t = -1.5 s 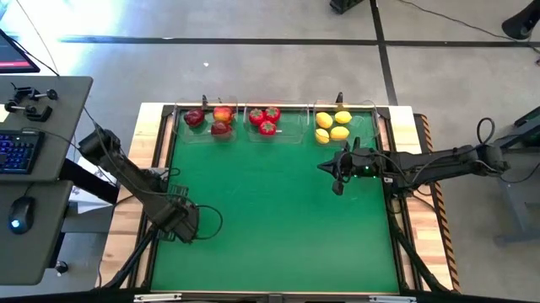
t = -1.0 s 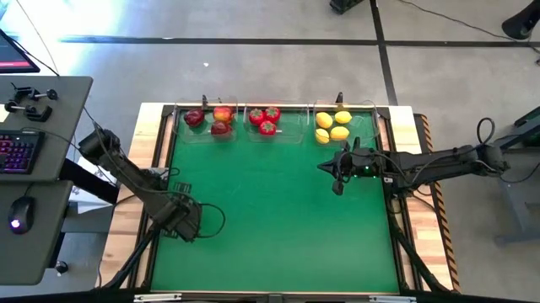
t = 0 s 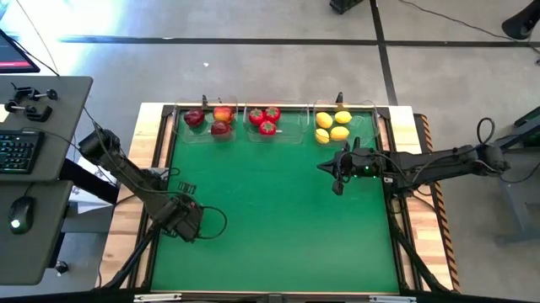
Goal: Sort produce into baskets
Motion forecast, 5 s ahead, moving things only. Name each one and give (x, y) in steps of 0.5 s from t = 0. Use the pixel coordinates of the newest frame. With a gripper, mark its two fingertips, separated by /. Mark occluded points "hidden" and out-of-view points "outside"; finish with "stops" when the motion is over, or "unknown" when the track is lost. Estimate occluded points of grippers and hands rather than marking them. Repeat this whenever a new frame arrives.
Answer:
robot's left gripper: (186, 205)/(185, 209) (188, 206)/(188, 206) (206, 187)/(206, 187) (232, 154)/(232, 154) (245, 121)/(245, 121) (249, 129)/(249, 129) (249, 146)/(249, 146) (240, 139)/(240, 139) (234, 136)/(234, 136) stops
robot's right gripper: (317, 167)/(317, 167) (317, 167)/(317, 166) (317, 167)/(317, 167) (317, 167)/(317, 167) (317, 167)/(317, 167) (317, 169)/(317, 169) (296, 173)/(296, 172) (261, 172)/(266, 158) (242, 161)/(248, 144) (238, 158)/(244, 142) (238, 156)/(242, 144)

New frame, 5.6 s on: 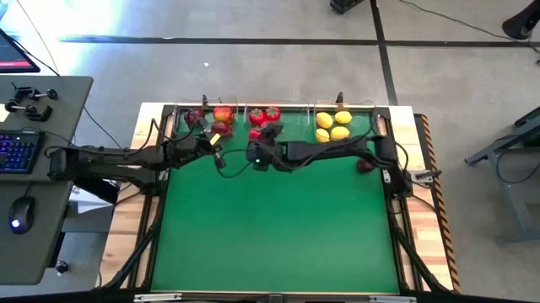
red tomato: (256, 135) hidden (274, 117) (273, 116) (271, 117) (269, 118) (268, 120) hidden hidden (295, 125) (292, 131)
robot's right gripper: (257, 143)/(261, 130) (280, 122)/(287, 112) (284, 121)/(289, 109) (284, 123)/(288, 111) (284, 127)/(288, 115) (284, 127)/(288, 113) (287, 129)/(290, 115) (289, 125)/(292, 112) (288, 125)/(293, 115) (282, 127)/(292, 112) (283, 116)/(287, 109)

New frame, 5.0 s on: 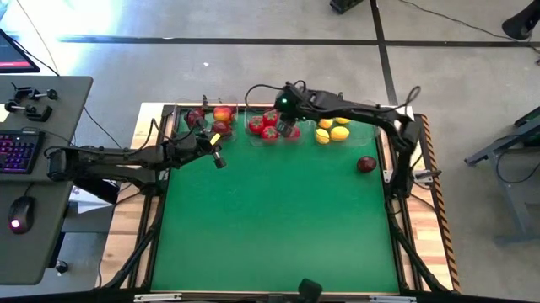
dark red apple: (366, 164) (366, 164) hidden hidden (366, 164) (363, 167) (360, 169) (357, 172) hidden hidden hidden
robot's left gripper: (231, 134)/(231, 134) (232, 134)/(232, 134) (234, 138)/(234, 138) (234, 139)/(234, 139) (236, 142)/(236, 142) stops
robot's right gripper: (283, 116)/(287, 109) (299, 126)/(299, 125) (326, 162)/(326, 162) (362, 156)/(362, 156) (375, 154)/(375, 154) (369, 158)/(369, 158) (352, 161)/(352, 161) (342, 161)/(342, 161) (355, 166)/(357, 165) (365, 167)/(366, 167) (359, 169)/(359, 169)

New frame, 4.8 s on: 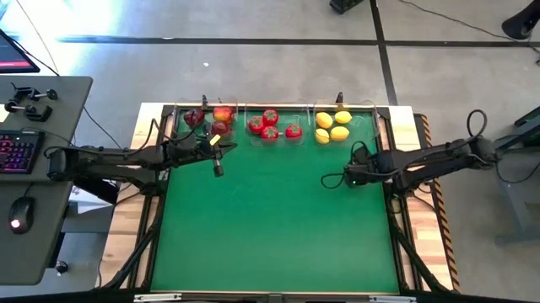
robot's right gripper: (361, 167)/(361, 167) (359, 167)/(359, 167) (359, 169)/(359, 169) (358, 174)/(358, 174) (357, 185)/(357, 185) (365, 166)/(365, 166) (362, 156)/(362, 156) (363, 155)/(363, 155) (356, 165)/(356, 165) (332, 184)/(332, 184) (335, 200)/(339, 195)

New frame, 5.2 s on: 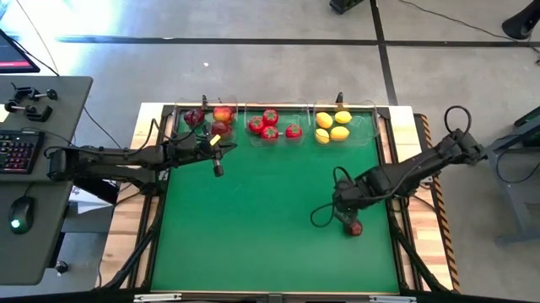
robot's right gripper: (345, 211)/(352, 203) (354, 228)/(362, 218) (353, 231)/(359, 220) (350, 226)/(358, 215) (350, 227)/(356, 215) (347, 228)/(354, 217) (343, 229)/(352, 217) (343, 231)/(352, 218) (343, 235)/(351, 221) (343, 235)/(347, 225) (325, 218)/(328, 208)

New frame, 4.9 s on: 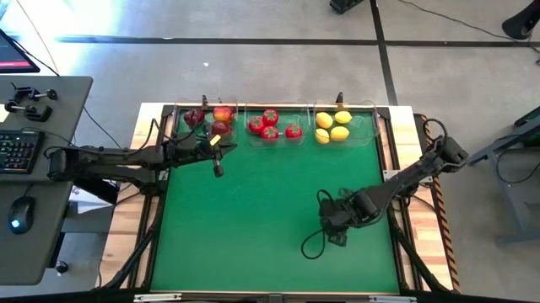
dark red apple: hidden hidden (273, 171) (273, 172) (273, 174) (273, 176) (273, 178) (273, 177) (274, 175) (274, 174) (257, 159)
robot's left gripper: (237, 145)/(237, 145) (239, 151)/(239, 151) (249, 154)/(249, 163) (259, 158)/(261, 176) (261, 166)/(260, 184) (262, 165)/(260, 184) (269, 169)/(268, 188) (270, 169)/(268, 188) (270, 169)/(269, 187) (269, 168)/(268, 185) (260, 155)/(262, 171)
robot's right gripper: (332, 226)/(335, 216) (287, 186)/(290, 176) (276, 175)/(278, 164) (277, 174)/(279, 163) (278, 178)/(278, 166) (277, 179)/(277, 167) (277, 182)/(277, 170) (277, 180)/(277, 169) (277, 181)/(278, 165) (281, 181)/(282, 163) (287, 181)/(289, 163)

